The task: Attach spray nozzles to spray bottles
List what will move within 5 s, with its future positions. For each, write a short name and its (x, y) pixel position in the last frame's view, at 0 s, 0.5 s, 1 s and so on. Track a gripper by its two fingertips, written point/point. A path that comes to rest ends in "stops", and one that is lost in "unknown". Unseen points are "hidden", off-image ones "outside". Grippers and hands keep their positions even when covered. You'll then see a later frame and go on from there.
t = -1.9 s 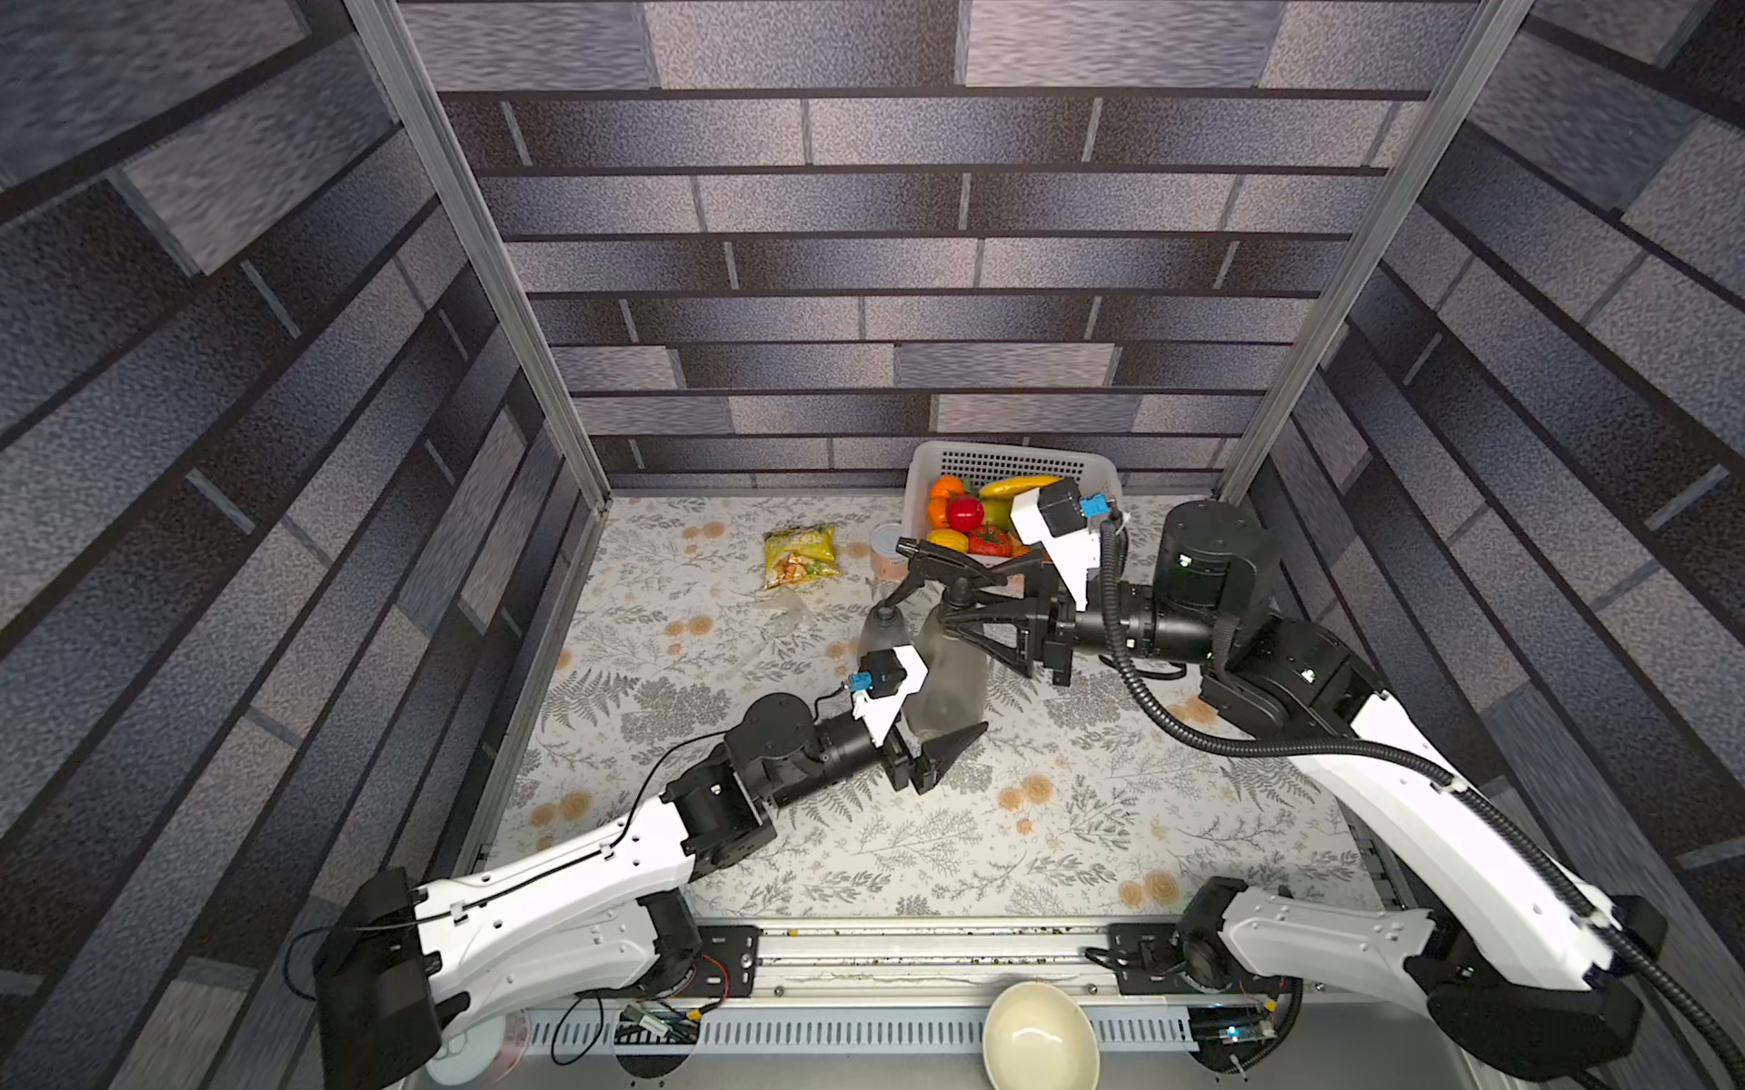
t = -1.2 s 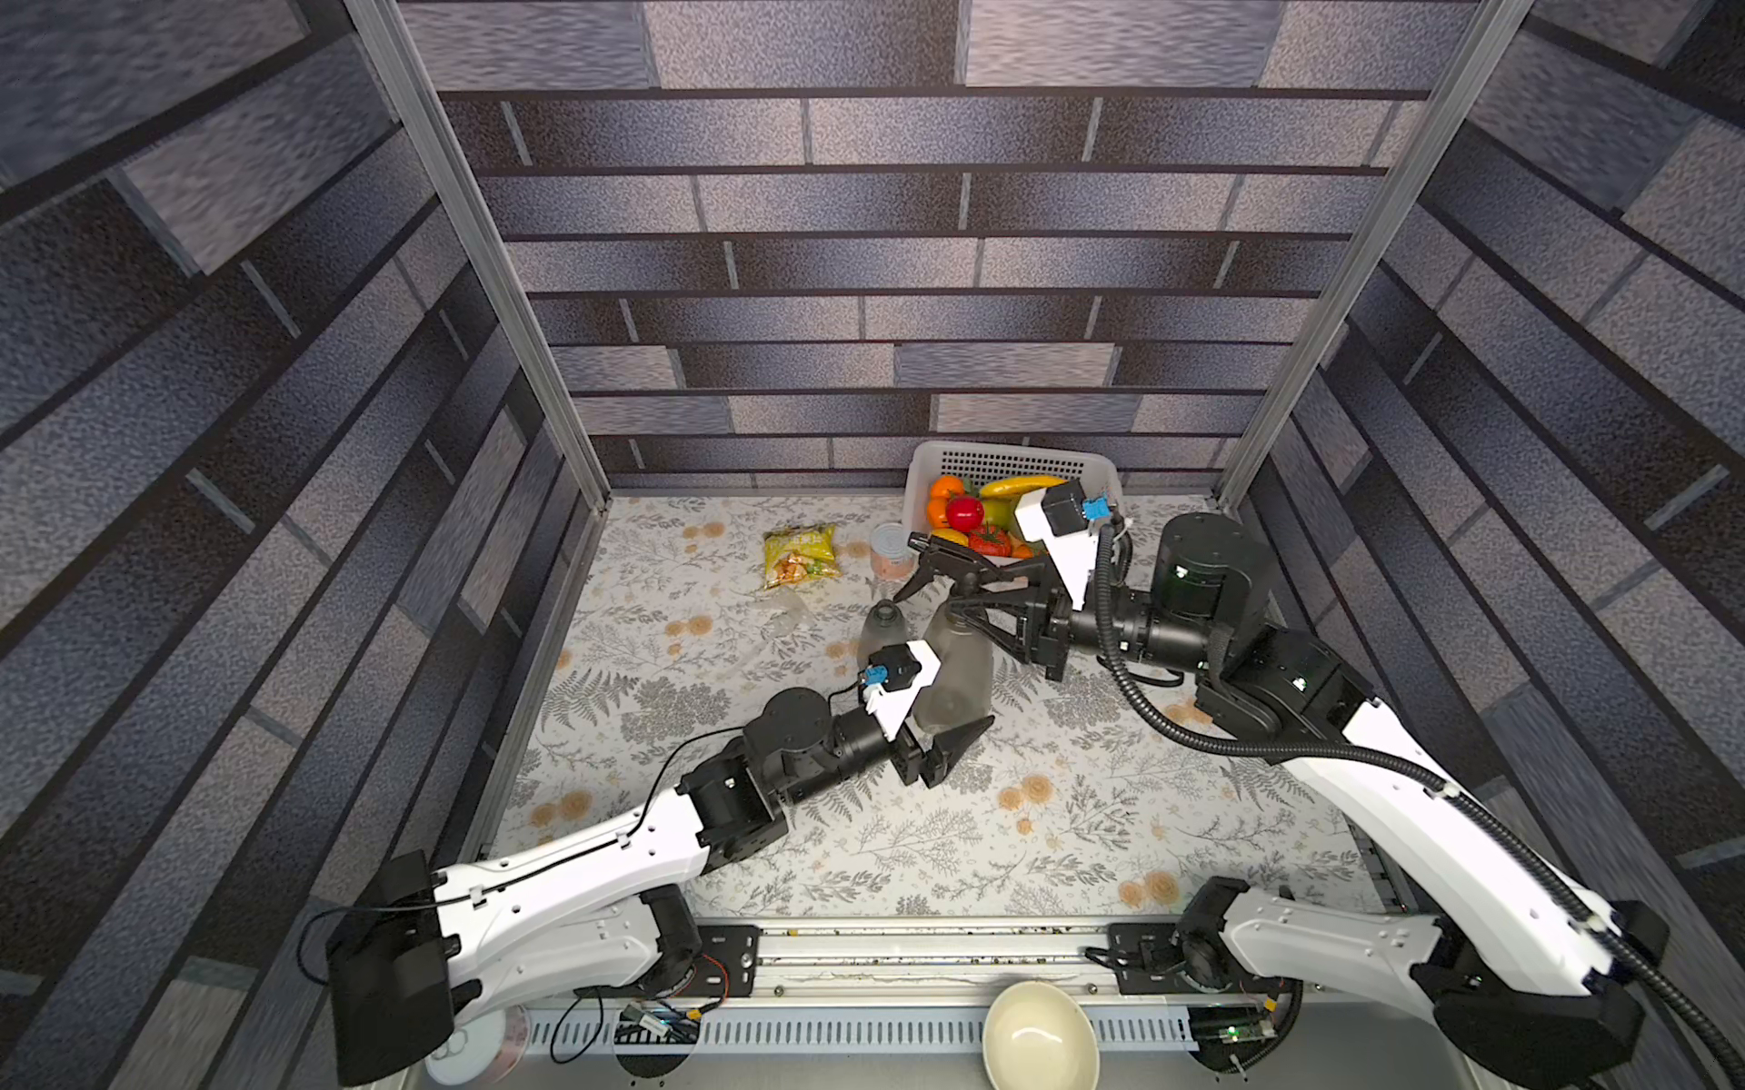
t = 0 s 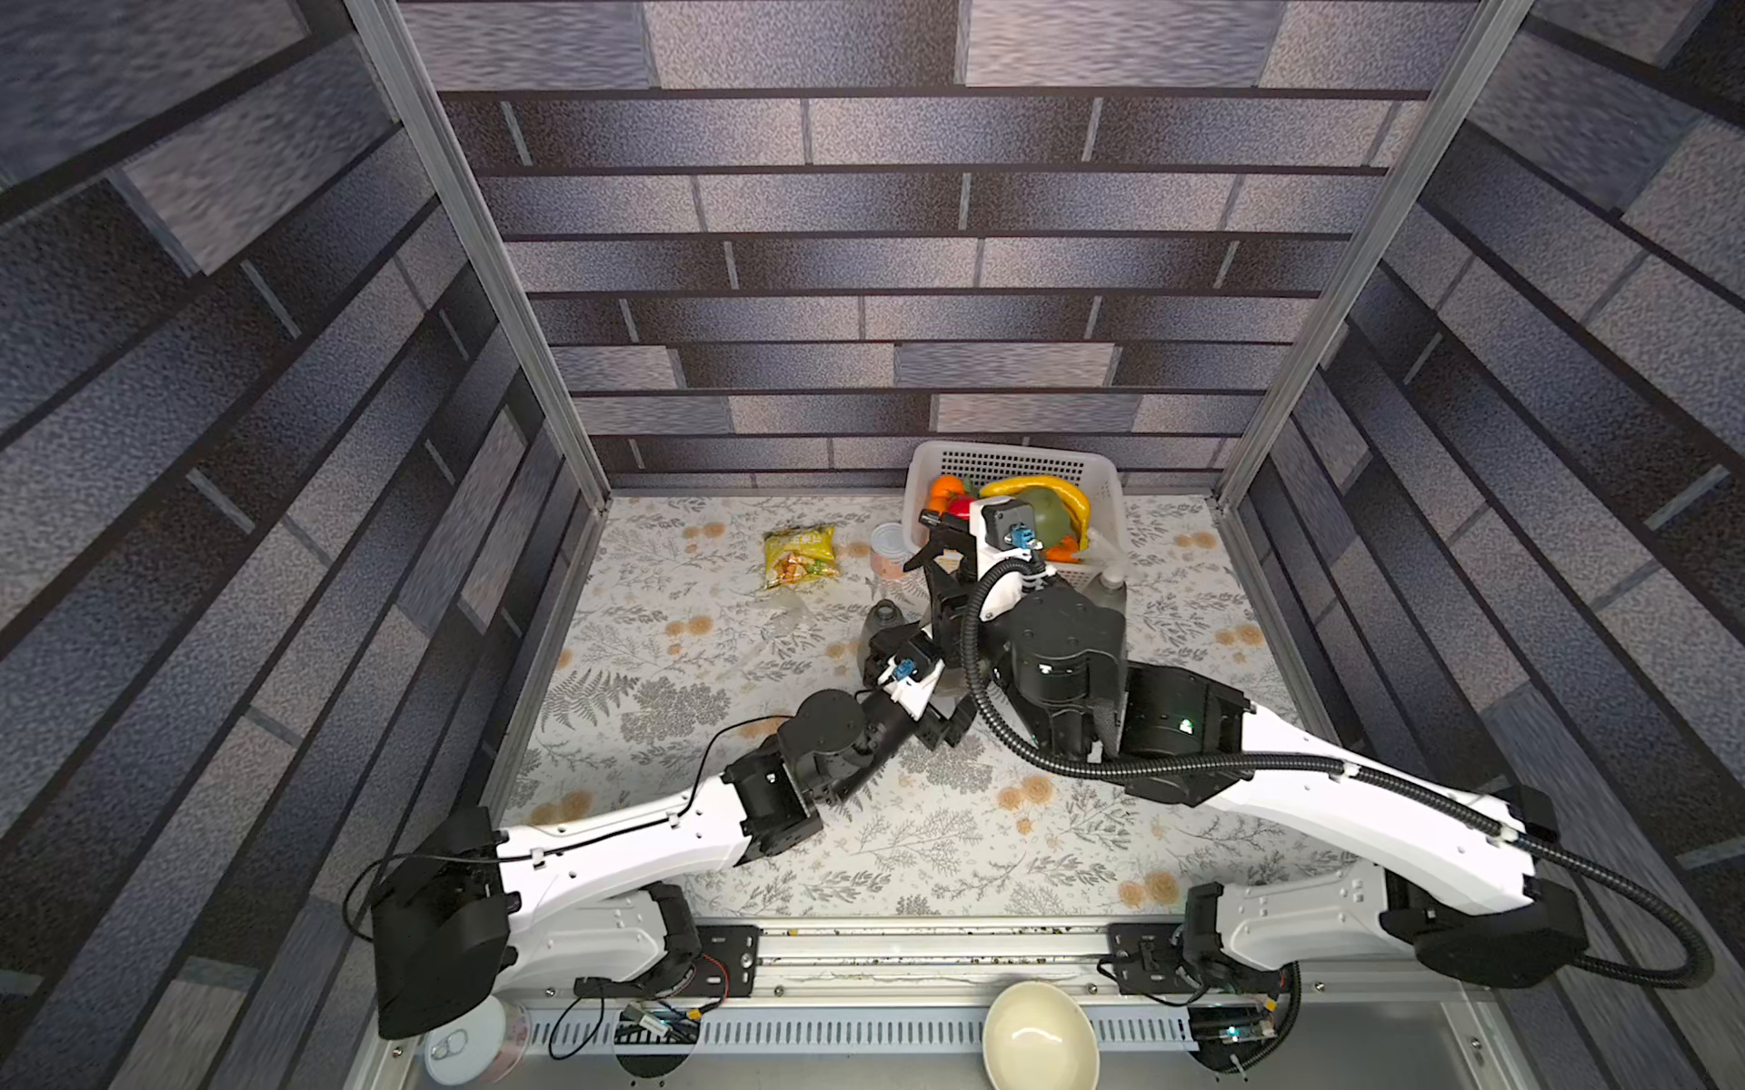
grey translucent bottle: (946, 643) (930, 629) (943, 665) (950, 666) (957, 668) (958, 646) (955, 641) (952, 650) (957, 674) (962, 680) (956, 668)
robot's left gripper: (938, 619)/(994, 669) (919, 618)/(972, 672) (940, 653)/(982, 715) (950, 664)/(989, 730) (951, 660)/(993, 720) (946, 638)/(996, 689) (954, 644)/(1004, 699) (937, 640)/(987, 697) (957, 662)/(998, 725) stops
robot's right gripper: (924, 563)/(976, 549) (985, 644)/(1032, 606) (974, 625)/(994, 583) (957, 616)/(963, 595) (961, 605)/(972, 589) (962, 577)/(985, 570) (950, 599)/(1003, 579) (1028, 647)/(1071, 615) (982, 637)/(999, 597) (961, 633)/(968, 603) (960, 621)/(968, 604)

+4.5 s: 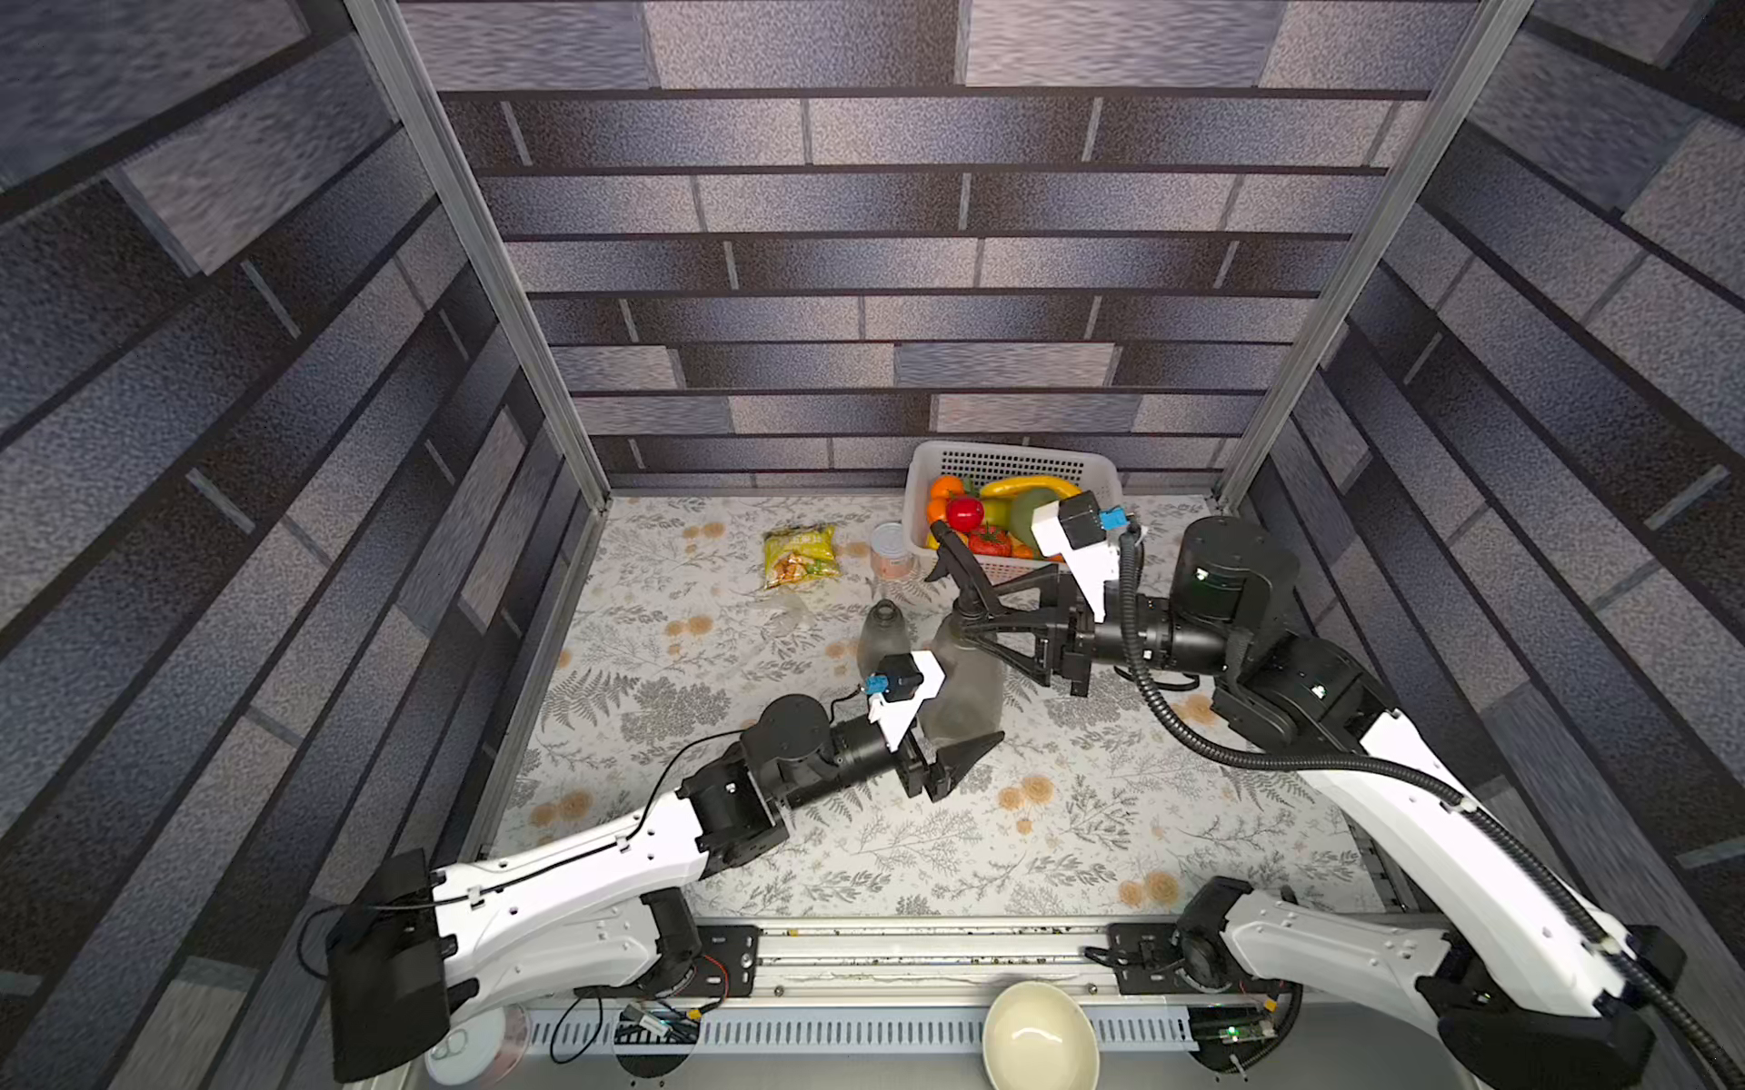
grey translucent bottle: (963, 681) (956, 669) (950, 656) (943, 643) (937, 650) (931, 658) (931, 662) (942, 657) (953, 636) (954, 622) (950, 617)
black spray nozzle: (960, 567) (959, 556) (958, 545) (957, 534) (944, 542) (932, 551) (928, 555) (941, 547) (962, 526) (978, 502) (995, 505)
robot's left gripper: (961, 668)/(1000, 733) (954, 666)/(996, 727) (942, 650)/(991, 700) (928, 634)/(983, 677) (915, 625)/(971, 671) (903, 633)/(957, 682) (921, 655)/(968, 711) (936, 649)/(983, 705) (943, 629)/(997, 676) (939, 600)/(999, 634) (942, 597)/(1000, 636)
robot's right gripper: (961, 633)/(968, 604) (960, 622)/(967, 604) (947, 602)/(965, 589) (938, 579)/(963, 572) (956, 629)/(1013, 598) (965, 632)/(992, 610) (935, 606)/(954, 577) (931, 598)/(943, 581) (948, 568)/(972, 557) (953, 525)/(982, 524) (953, 535)/(1011, 532)

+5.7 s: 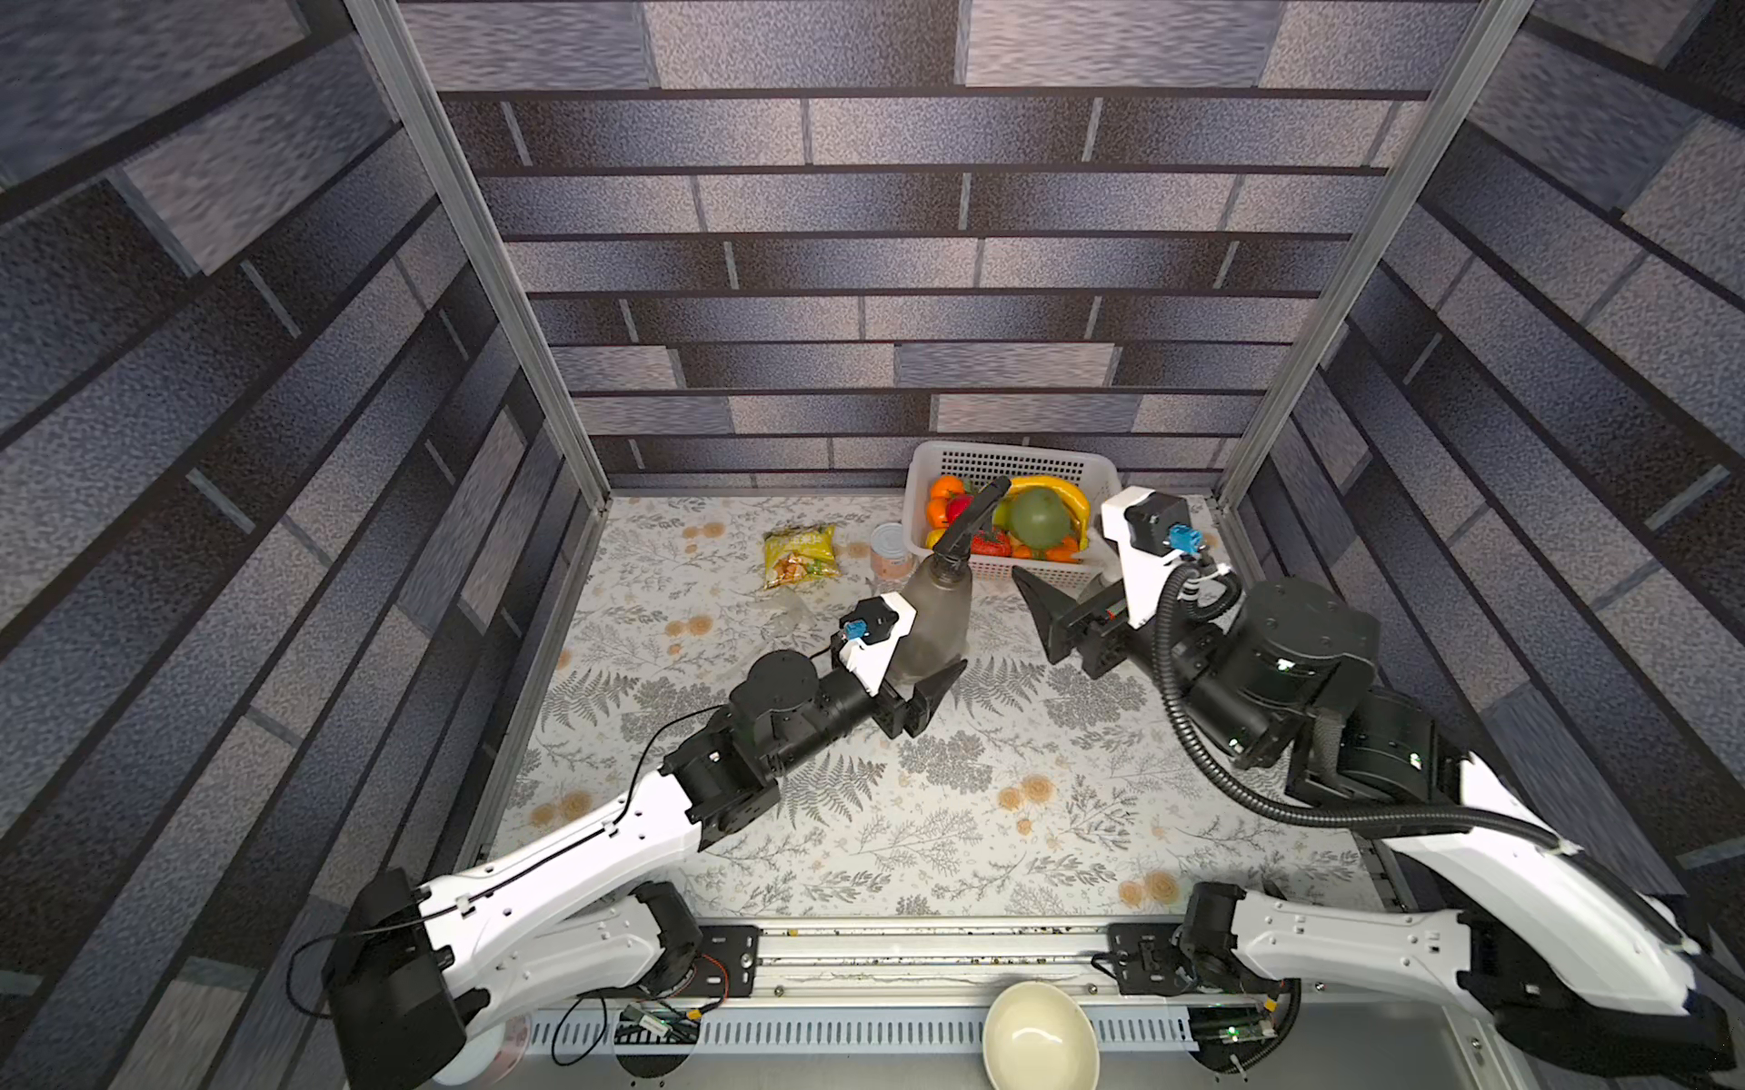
grey translucent bottle: (930, 616) (939, 633) (948, 650) (955, 653) (962, 647) (968, 640) (967, 633) (960, 629) (932, 637) (934, 661) (951, 683)
black spray nozzle: (971, 520) (979, 540) (987, 559) (993, 564) (998, 560) (1003, 556) (1000, 552) (990, 550) (947, 554) (946, 570) (971, 592)
robot's left gripper: (915, 614)/(963, 663) (940, 656)/(972, 716) (951, 664)/(981, 722) (949, 652)/(983, 707) (955, 652)/(992, 708) (960, 639)/(1003, 690) (955, 611)/(1010, 653) (940, 612)/(996, 655) (910, 616)/(954, 667) (942, 659)/(970, 721) (969, 683)/(991, 751)
robot's right gripper: (1016, 569)/(1092, 522) (1001, 580)/(1037, 523) (996, 594)/(1000, 550) (998, 621)/(1006, 582) (976, 599)/(990, 572) (974, 584)/(987, 569) (974, 559)/(999, 552) (934, 572)/(998, 549) (1022, 628)/(1053, 599) (992, 631)/(1005, 597) (958, 624)/(964, 595)

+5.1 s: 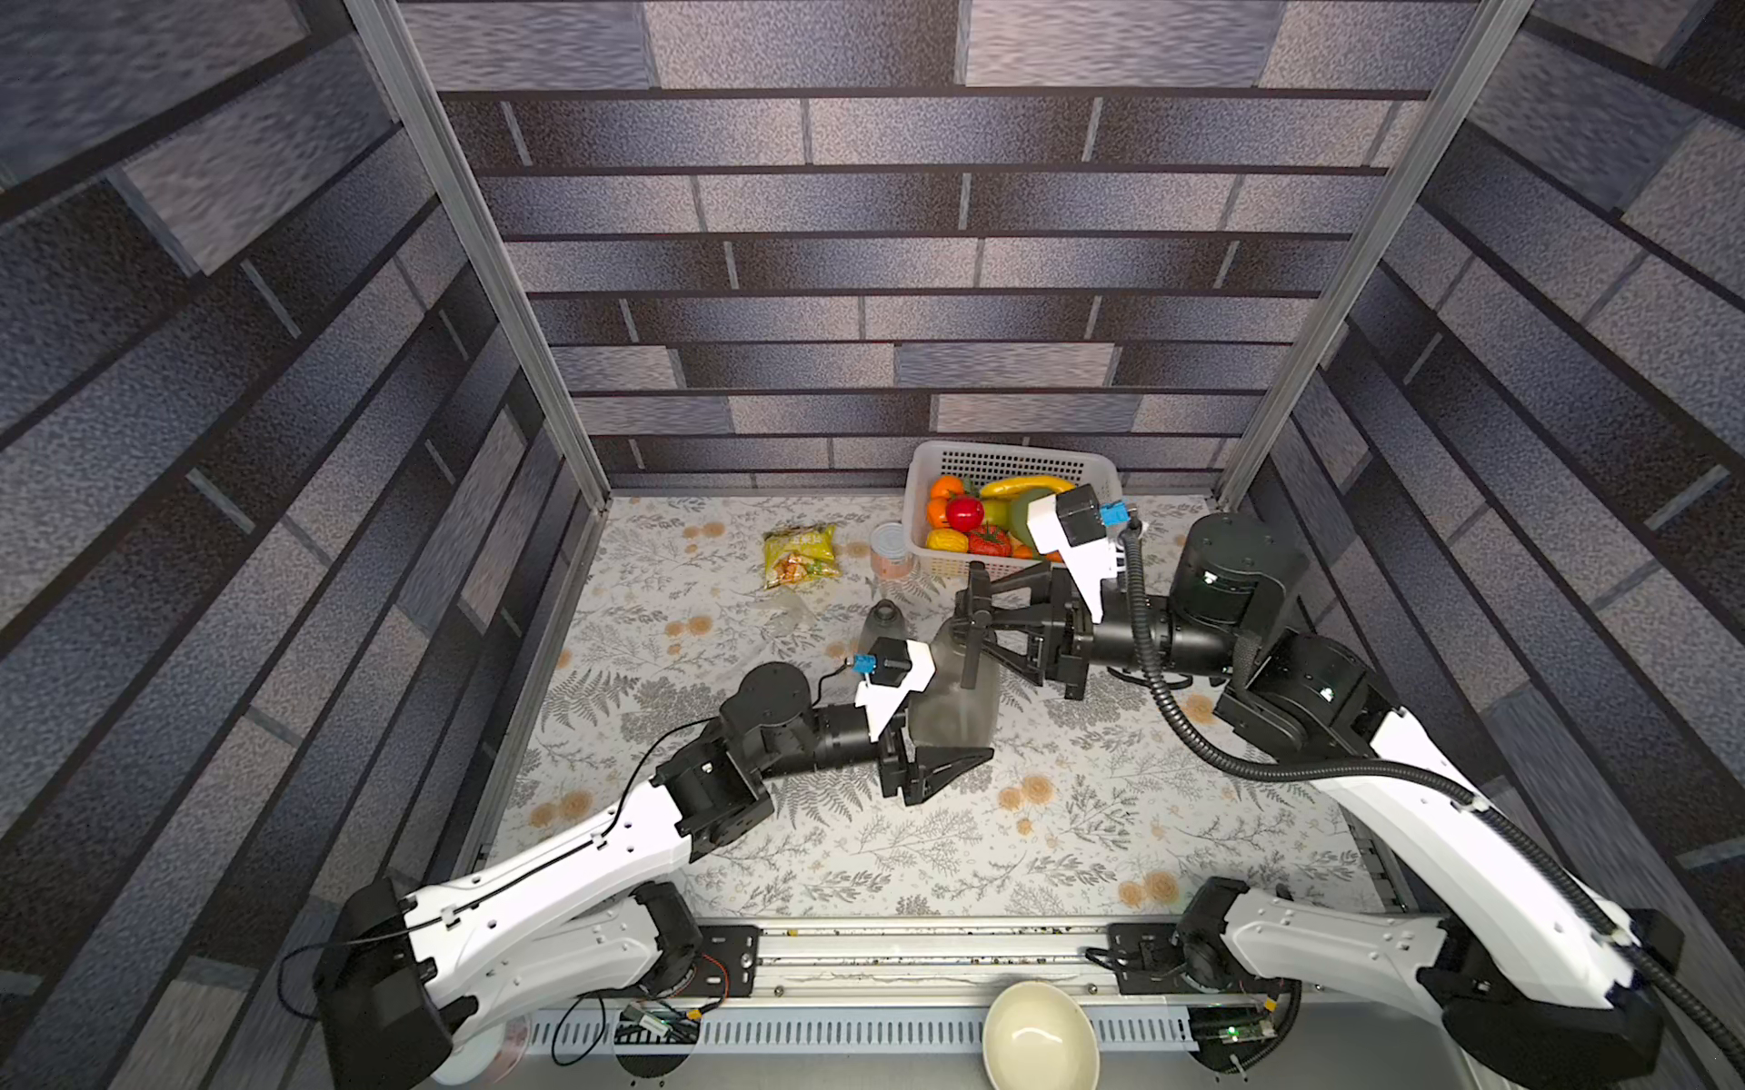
grey translucent bottle: (954, 687) (957, 670) (959, 652) (964, 648) stops
robot's left gripper: (969, 684)/(991, 753) (968, 671)/(996, 735) (961, 643)/(999, 701) (918, 648)/(968, 721) (825, 650)/(891, 701) (832, 652)/(897, 700) (826, 648)/(889, 693) (831, 652)/(893, 697) (807, 634)/(876, 668) (677, 623)/(741, 610) (685, 665)/(739, 648)
robot's right gripper: (953, 625)/(958, 599) (955, 612)/(962, 591) (948, 584)/(963, 567) (962, 573)/(980, 558) (980, 593)/(1002, 586) (978, 592)/(999, 590) (975, 591)/(1004, 591) (969, 612)/(1019, 610) (976, 614)/(1034, 610) (1024, 643)/(1077, 639) (1054, 647)/(1103, 641)

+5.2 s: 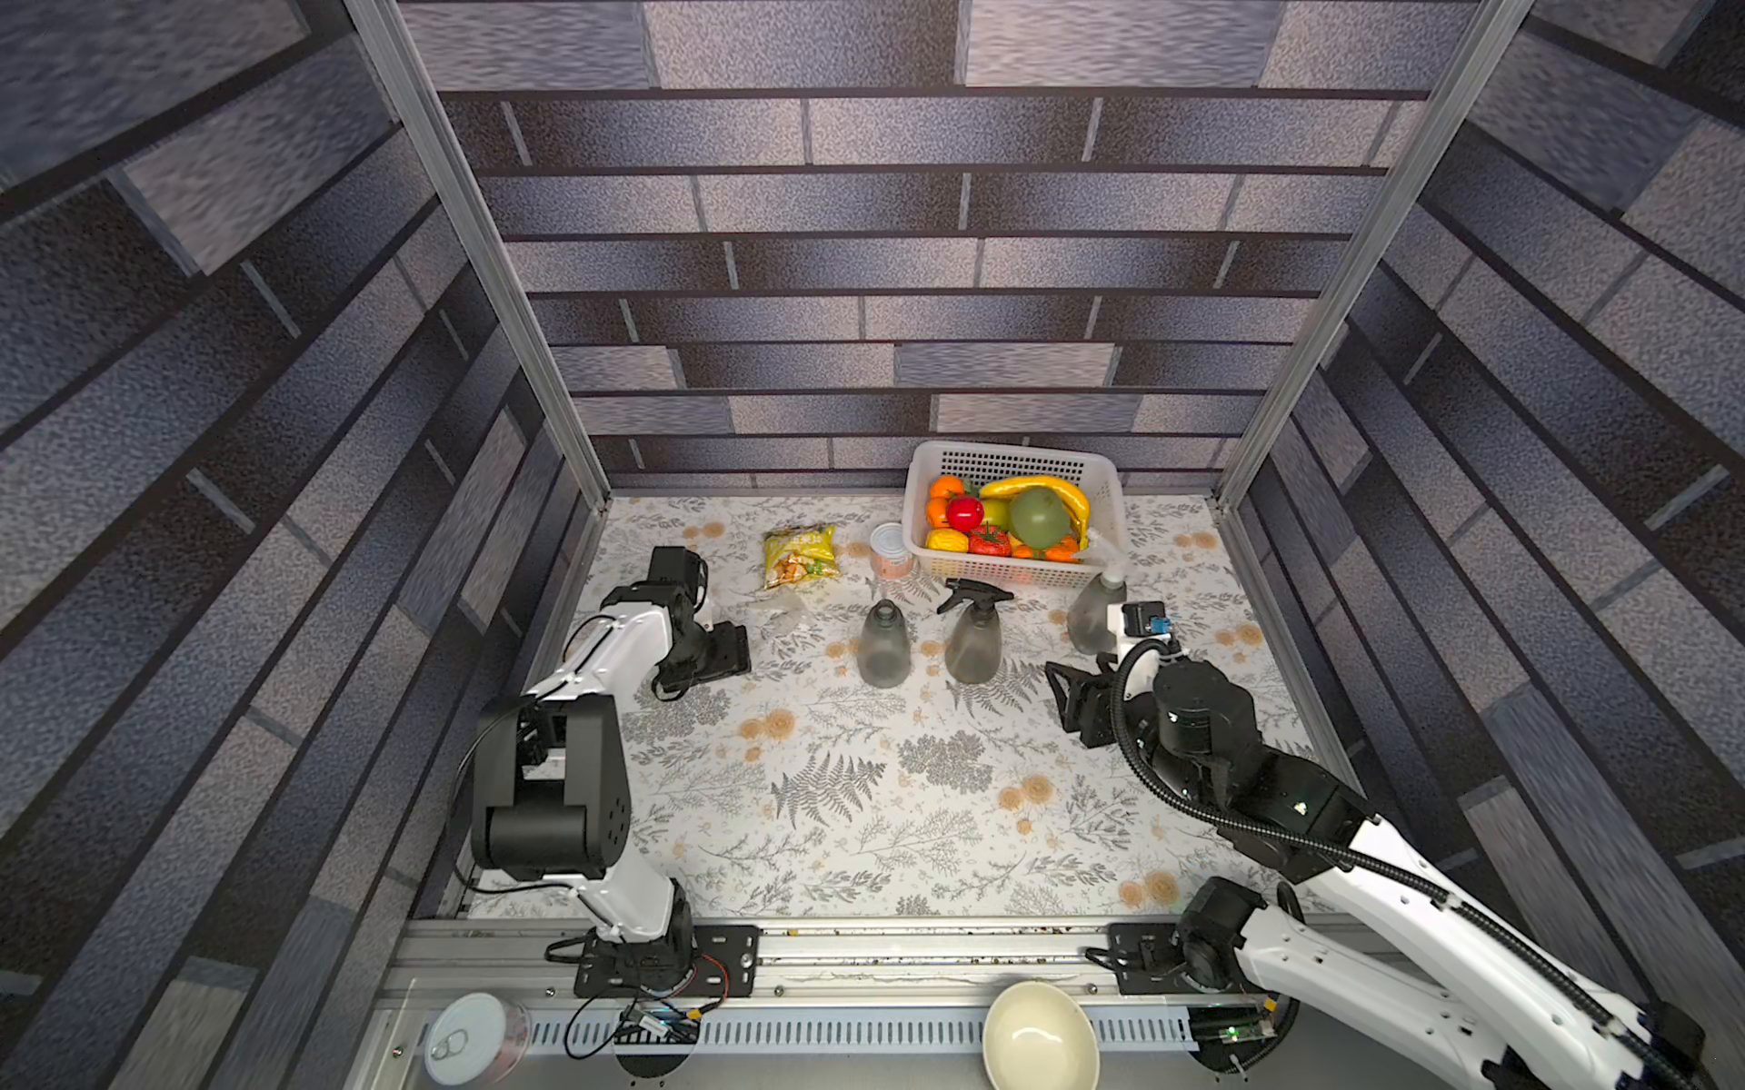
robot's left gripper: (700, 678)/(750, 666) (738, 676)/(769, 674) (755, 688)/(763, 688) (767, 700)/(772, 700) (847, 809)/(853, 811) (904, 802)/(927, 810) (779, 713)/(837, 721) (731, 717)/(792, 711) (736, 720)/(797, 715) stops
robot's right gripper: (1048, 665)/(1095, 657) (1050, 669)/(1090, 661) (1047, 675)/(1080, 668) (1049, 677)/(1080, 670) (1043, 679)/(1074, 672) (1050, 677)/(1083, 670) (955, 645)/(1002, 624) (846, 612)/(900, 579) (846, 629)/(897, 597) (855, 634)/(900, 606) (858, 636)/(891, 615)

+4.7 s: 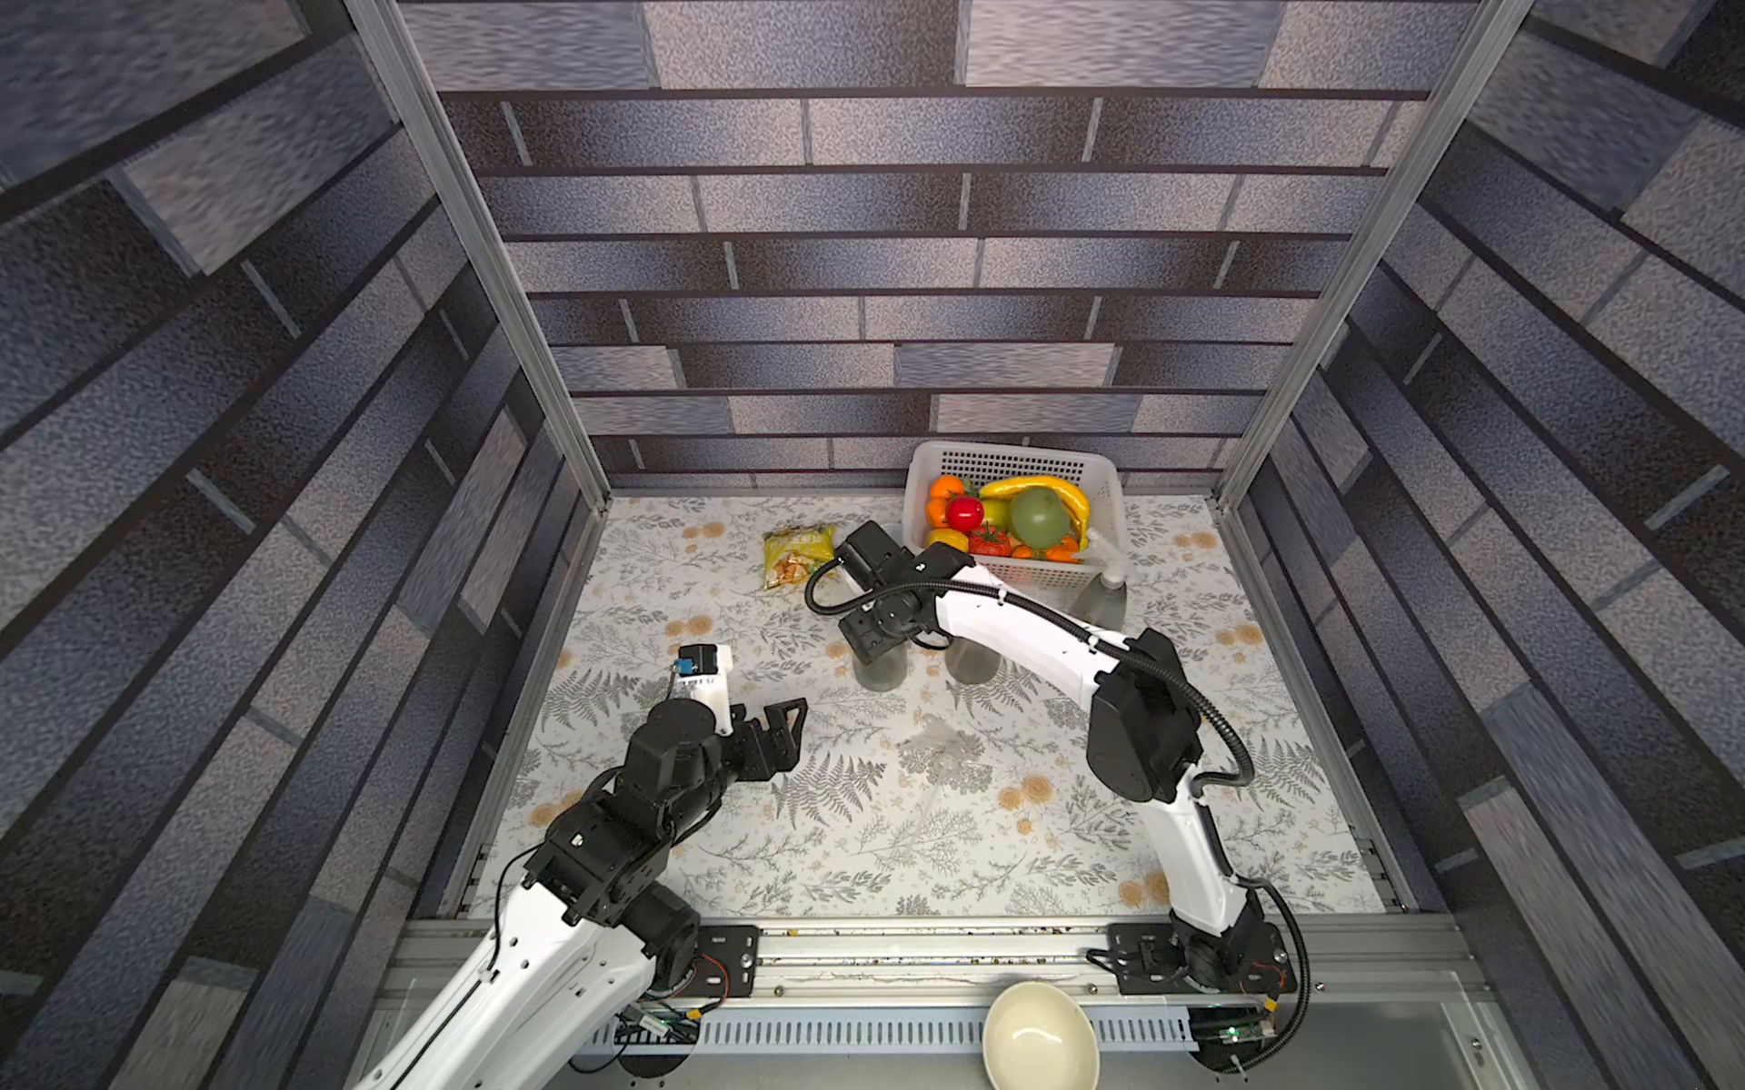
grey translucent bottle: (881, 649) (876, 639) (881, 627) (908, 646) (924, 665) (929, 676) (925, 683) (907, 670) (864, 654) (819, 647) (810, 651)
robot's left gripper: (746, 710)/(805, 706) (743, 710)/(804, 705) (736, 693)/(803, 690) (832, 694)/(894, 742) (846, 656)/(905, 706) (893, 664)/(946, 727) (900, 661)/(947, 713) (888, 662)/(935, 710) (790, 635)/(852, 666) (793, 645)/(853, 680) (798, 653)/(857, 692)
robot's right gripper: (859, 641)/(899, 616) (859, 636)/(891, 616) (869, 600)/(903, 581) (906, 622)/(940, 604) (926, 637)/(959, 619) (931, 645)/(963, 628) (925, 651)/(955, 635) (918, 646)/(963, 626) (1004, 650)/(1039, 652) (943, 744)/(977, 753) (941, 752)/(964, 761)

